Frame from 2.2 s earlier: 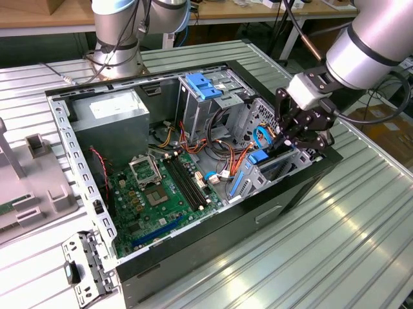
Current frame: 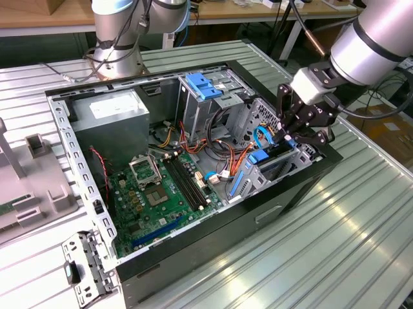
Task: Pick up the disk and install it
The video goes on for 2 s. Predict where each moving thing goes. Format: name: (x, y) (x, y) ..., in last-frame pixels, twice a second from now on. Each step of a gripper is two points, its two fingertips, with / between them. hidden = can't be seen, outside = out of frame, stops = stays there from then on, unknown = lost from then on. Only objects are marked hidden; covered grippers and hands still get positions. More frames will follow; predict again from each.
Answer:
gripper: (279, 138)/(279, 139) (278, 140)/(278, 140) (278, 140)/(278, 140) (282, 136)/(282, 137) (287, 133)/(287, 133)

